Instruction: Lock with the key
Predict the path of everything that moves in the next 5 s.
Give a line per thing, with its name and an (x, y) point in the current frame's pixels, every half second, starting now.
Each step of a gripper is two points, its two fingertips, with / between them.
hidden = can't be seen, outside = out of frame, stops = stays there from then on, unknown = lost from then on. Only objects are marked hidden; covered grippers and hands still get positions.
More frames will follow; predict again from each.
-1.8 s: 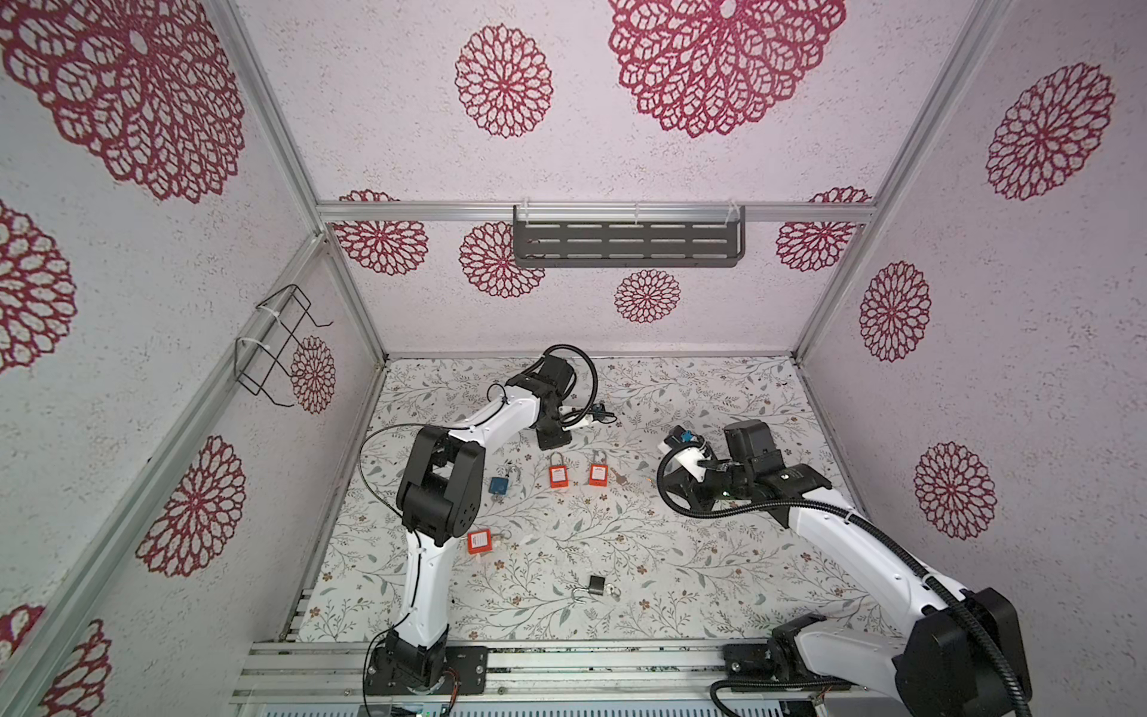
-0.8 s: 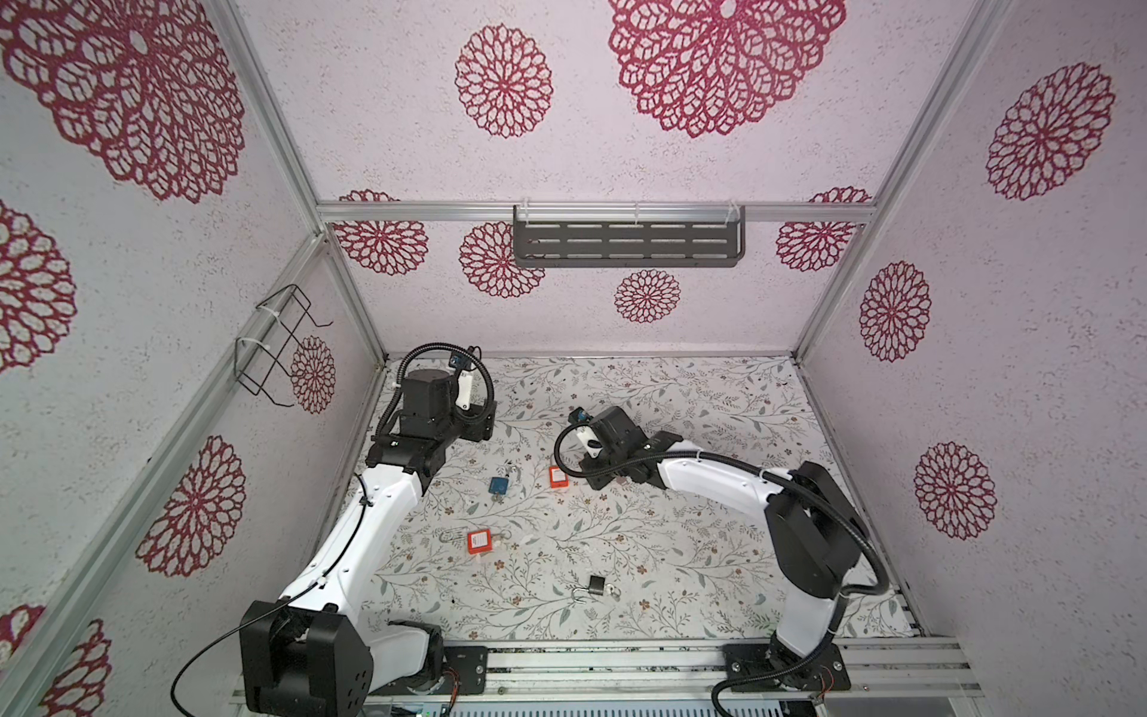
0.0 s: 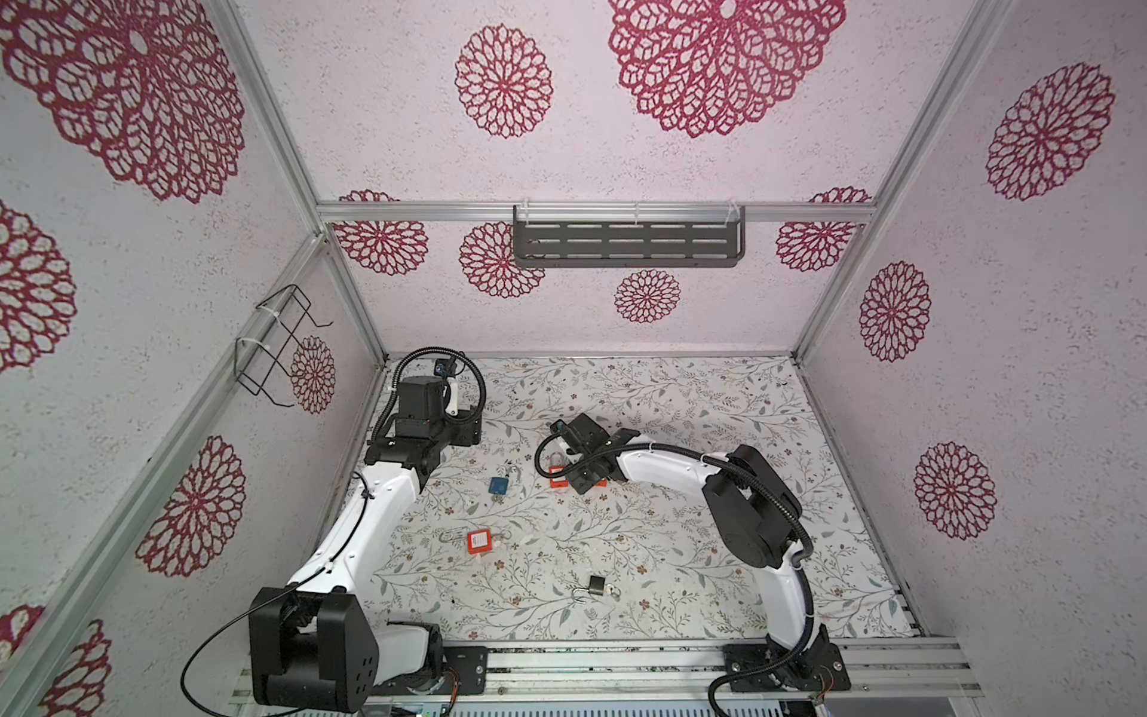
robot's left gripper: (444, 411)/(479, 413) (442, 410)/(483, 412) (463, 416)/(501, 418) (486, 428)/(522, 432) (485, 427)/(524, 434) (482, 431)/(523, 440) (481, 431)/(523, 441) (480, 434)/(522, 444) stops
robot's right gripper: (579, 471)/(580, 471) (572, 479)/(579, 472) (582, 466)/(591, 457) (620, 561)/(626, 547) (615, 571)/(616, 553) (609, 588)/(606, 566) (604, 596)/(600, 572) (602, 595)/(597, 570) (600, 589)/(596, 565) stops

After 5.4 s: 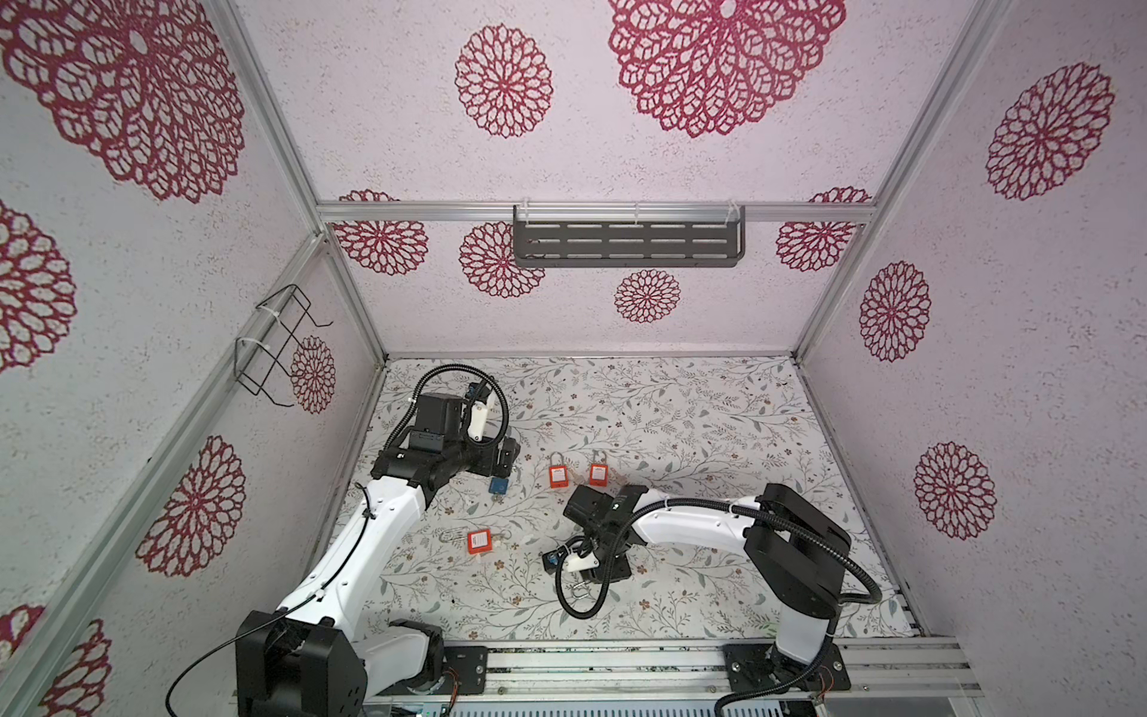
robot's left gripper: (475, 439)/(519, 449) (480, 442)/(521, 451) (491, 442)/(528, 450) (492, 441)/(528, 448) (492, 442)/(528, 448) (495, 442)/(530, 449) (524, 445)/(542, 452) (562, 461)/(573, 479) (572, 453)/(582, 473) (578, 444)/(587, 458) (587, 446)/(589, 450)
robot's right gripper: (598, 579)/(594, 563) (612, 555)/(611, 541) (617, 544)/(619, 530) (615, 548)/(618, 526) (610, 546)/(612, 526) (612, 543)/(613, 530) (613, 509)/(615, 495) (608, 467)/(610, 453) (607, 461)/(609, 446) stops

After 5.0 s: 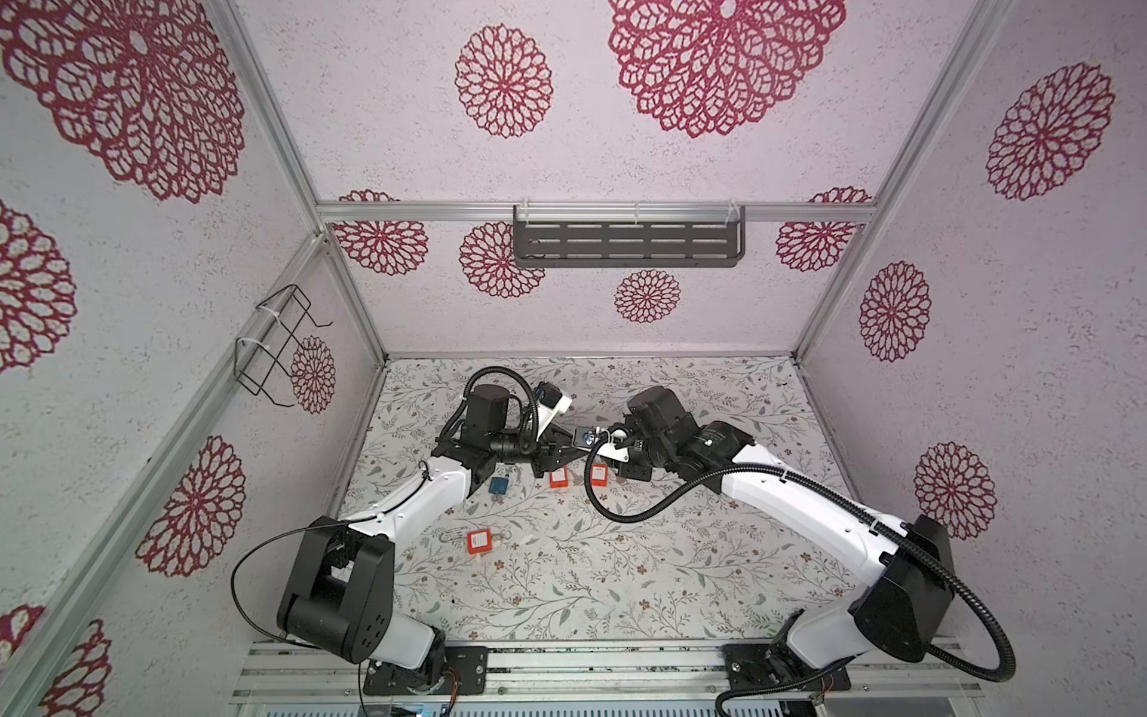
robot's right gripper: (604, 454)/(607, 439) (605, 452)/(608, 436) (605, 451)/(607, 436) (617, 465)/(623, 431) (613, 472)/(617, 440) (610, 472)/(612, 452) (608, 467)/(609, 456) (607, 464)/(607, 458) (609, 470)/(610, 464) stops

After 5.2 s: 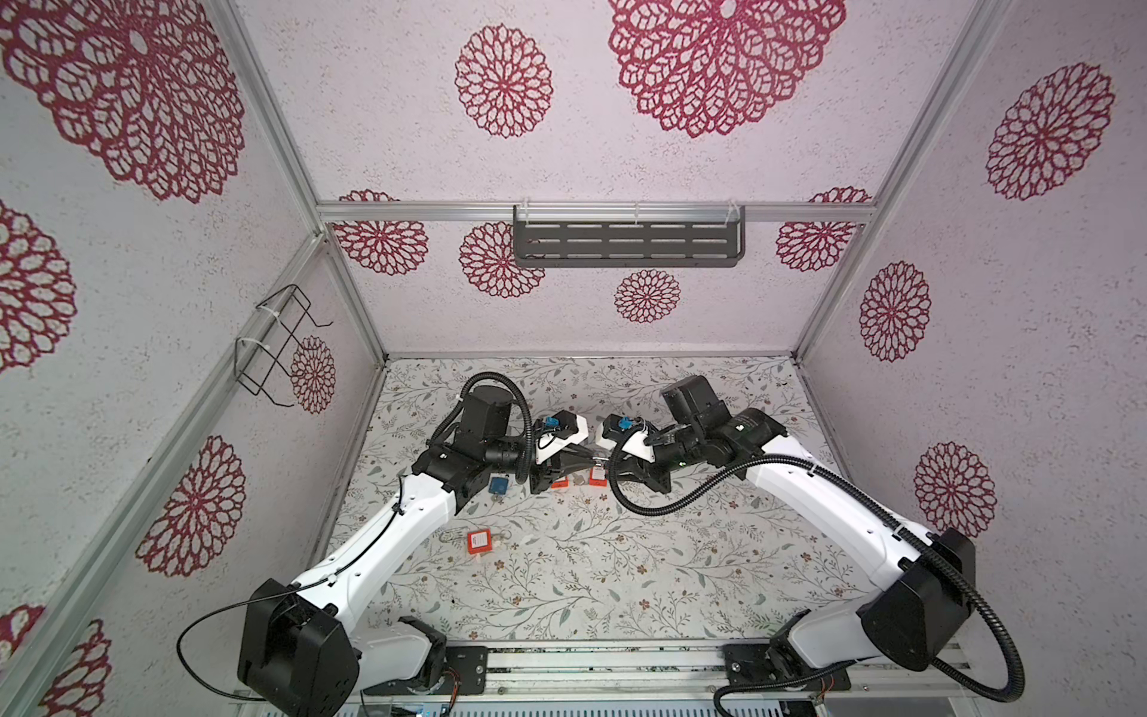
robot's right gripper: (608, 475)/(608, 470) (608, 476)/(608, 470) (606, 475)/(606, 469) (606, 474)/(606, 468) (606, 469)/(606, 464) (606, 472)/(607, 454) (623, 487)/(626, 459) (622, 461)/(623, 448) (621, 466)/(621, 462) (621, 468)/(621, 468) (636, 484)/(636, 483)

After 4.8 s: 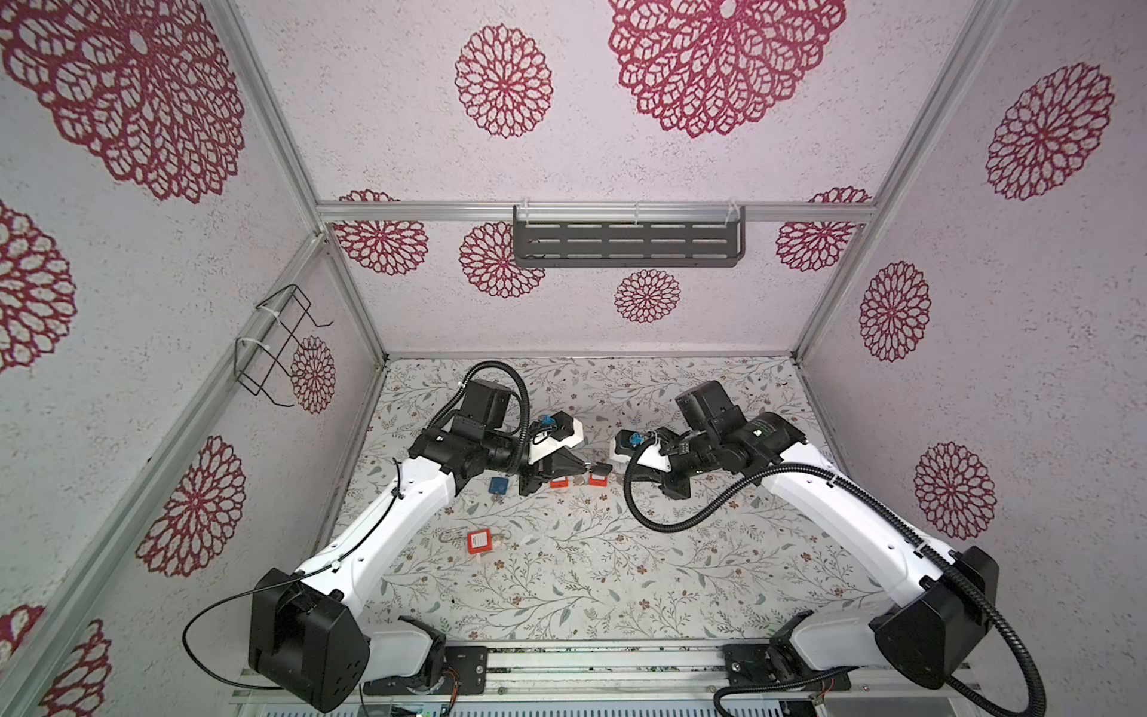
small black padlock: (600, 468) (596, 491) (591, 514) (595, 531) stops
robot's left gripper: (585, 467)/(585, 469) (579, 475)/(579, 477) (568, 511)/(567, 513) (590, 524)/(590, 525) (594, 526)/(594, 528) (595, 521)/(595, 524) (600, 508)/(601, 515) (586, 472)/(591, 484) (543, 457)/(552, 466) (535, 453)/(546, 461) (499, 458)/(516, 461)
robot's right gripper: (629, 477)/(629, 477) (650, 495)/(650, 494) (651, 493)/(651, 492) (660, 512)/(661, 512) (660, 522)/(661, 521) (654, 525)/(654, 525) (653, 528)/(653, 528) (645, 536)/(646, 536) (630, 530)/(630, 530) (627, 537)/(635, 534) (621, 504)/(636, 496)

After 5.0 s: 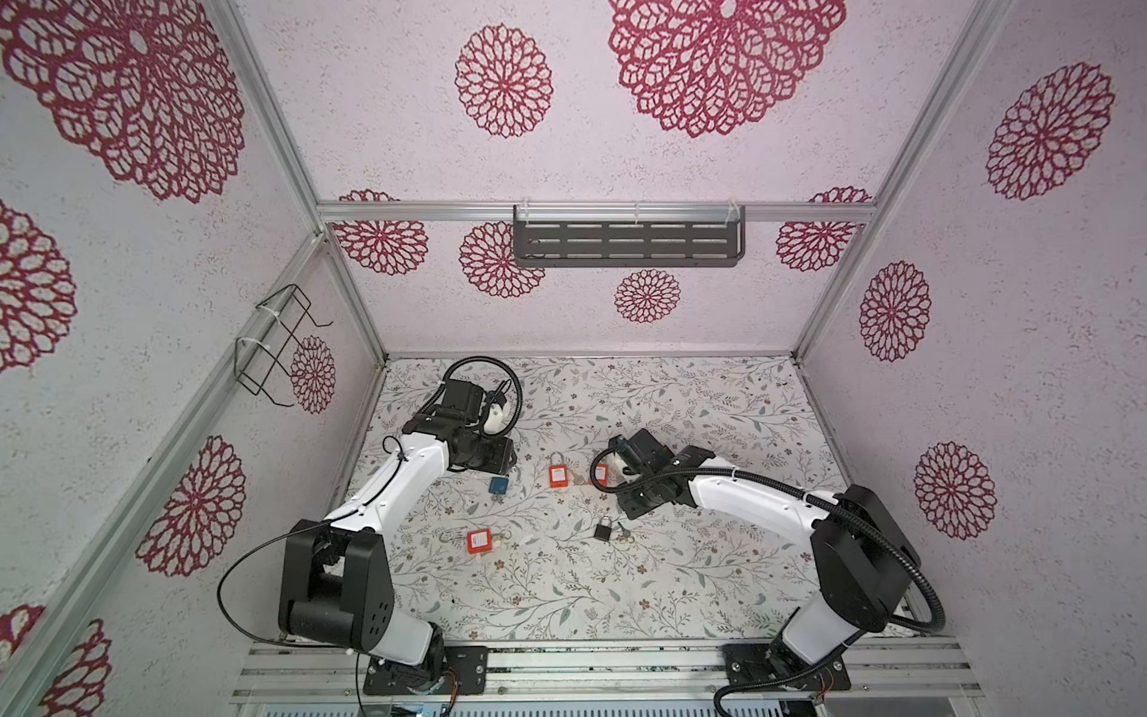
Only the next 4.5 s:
robot's left gripper: (499, 458)/(516, 461) (484, 475)/(507, 476) (486, 483)/(509, 483) (500, 490)/(523, 485) (509, 480)/(533, 472) (428, 436)/(462, 422) (406, 421)/(449, 406) stops
robot's right gripper: (621, 504)/(636, 496) (616, 495)/(633, 486) (620, 500)/(637, 490) (624, 503)/(640, 493) (580, 460)/(593, 450) (528, 471)/(537, 460) (518, 486)/(529, 472) stops

